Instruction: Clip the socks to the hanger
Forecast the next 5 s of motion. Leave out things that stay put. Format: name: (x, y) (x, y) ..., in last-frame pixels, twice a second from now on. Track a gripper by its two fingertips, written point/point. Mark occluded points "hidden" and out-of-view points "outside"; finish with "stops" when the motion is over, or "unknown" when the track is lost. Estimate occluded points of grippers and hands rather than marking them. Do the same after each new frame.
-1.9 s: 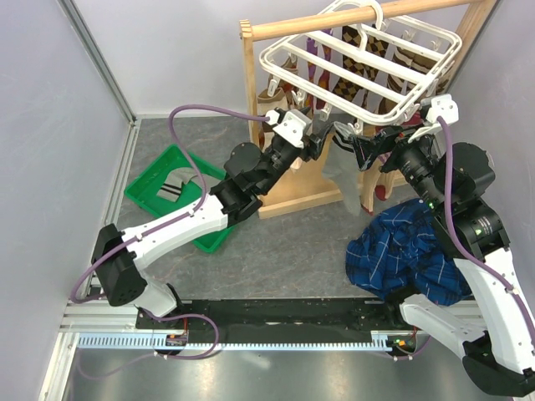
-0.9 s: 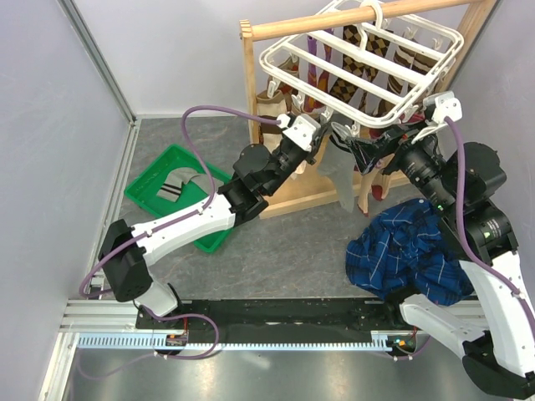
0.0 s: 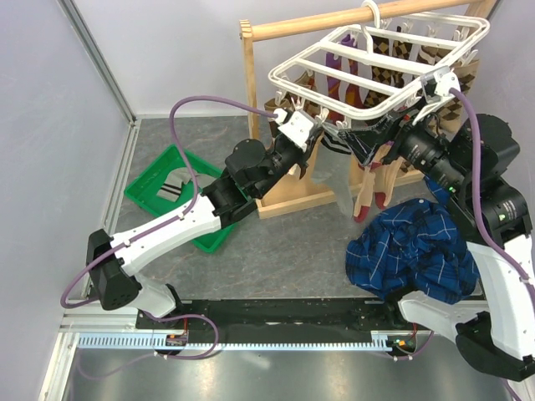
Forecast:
white clip hanger: (378, 62) (360, 56) (352, 53) (352, 53) (350, 56) (350, 56) (351, 57) (353, 57) stops
grey sock with black stripes: (335, 167) (331, 169) (344, 170) (349, 170) (360, 171) (366, 170) stops
robot's left gripper: (319, 124)/(323, 127) (318, 124)/(322, 127) (318, 130)/(322, 133) (326, 136)/(329, 139) (334, 139)/(337, 142) (343, 139)/(346, 144) (346, 139)/(349, 144) (345, 139)/(351, 148) (298, 147)/(320, 165) (203, 179)/(223, 174) (178, 198)/(185, 182)
robot's right gripper: (342, 130)/(367, 118) (316, 137)/(332, 118) (318, 127)/(336, 118) (327, 127)/(342, 123) (341, 130)/(358, 130) (343, 127)/(360, 129) (347, 124)/(359, 125) (355, 122)/(355, 122) stops

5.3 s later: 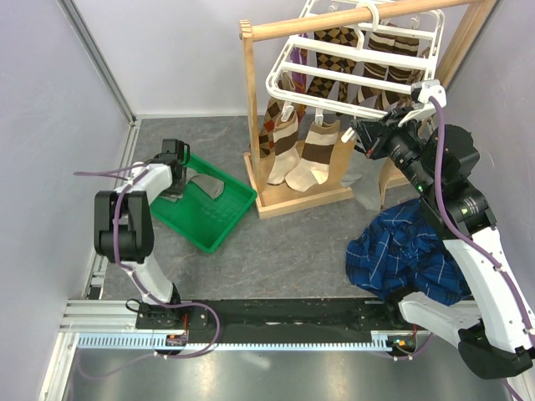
grey sock with black stripes: (191, 184) (191, 184) (194, 187) (195, 194) (206, 196) (230, 188) (259, 186) (286, 176) (313, 167) (315, 164) (315, 163)
robot's left gripper: (177, 194)/(178, 179) (173, 194)/(172, 184) (175, 190)/(175, 190) (170, 182)/(170, 182) (188, 157)/(188, 157) (231, 158)/(231, 158) (273, 176)/(273, 176) (315, 162)/(315, 162) (322, 150)/(322, 150) (320, 145)/(320, 145) (320, 144)/(320, 144)

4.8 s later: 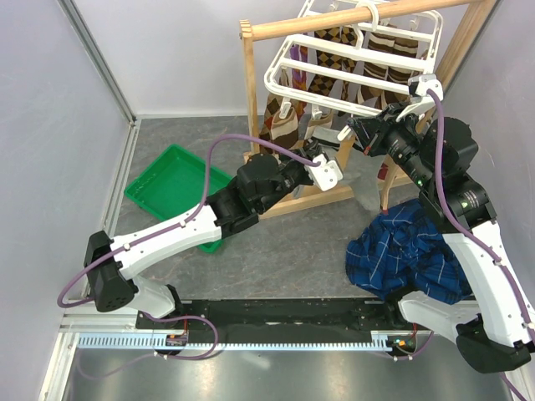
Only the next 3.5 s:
grey sock with black stripes: (364, 167) (366, 166) (364, 167) (365, 168) (377, 167) (396, 165) (382, 163) (381, 165)
grey sock with black stripes: (314, 163) (316, 164) (317, 164) (318, 162) (334, 161) (358, 162) (349, 159) (347, 158)
robot's left gripper: (319, 144)/(319, 144) (322, 145)/(322, 145) (324, 145)/(324, 145) (325, 141)/(325, 141) (322, 135)/(330, 147) (265, 135)/(294, 162) (172, 188)/(206, 195) (145, 200)/(178, 200)
robot's right gripper: (354, 119)/(354, 119) (352, 119)/(352, 119) (350, 118)/(350, 118) (347, 118)/(351, 117) (337, 122)/(362, 118) (369, 143)/(402, 136) (408, 178)/(443, 180) (414, 186)/(449, 192)

